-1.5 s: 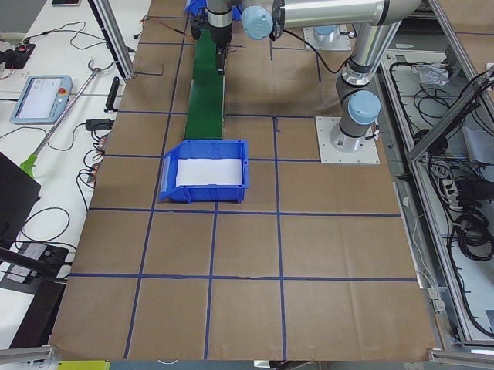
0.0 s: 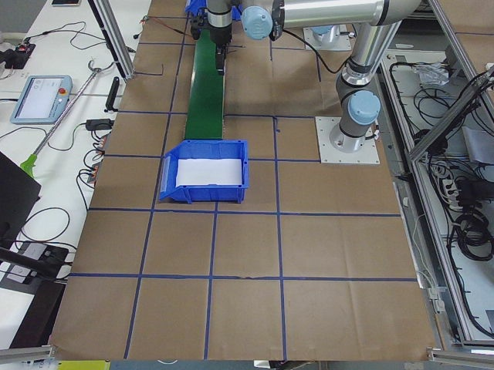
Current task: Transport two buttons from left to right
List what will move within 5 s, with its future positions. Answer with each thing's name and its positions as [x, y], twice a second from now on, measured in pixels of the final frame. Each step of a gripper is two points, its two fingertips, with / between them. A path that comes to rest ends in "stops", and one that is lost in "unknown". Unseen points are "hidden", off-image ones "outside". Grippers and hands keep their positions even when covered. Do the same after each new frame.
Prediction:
robot's right gripper: outside [212, 0]/outside [210, 2]/outside outside outside outside outside outside stops

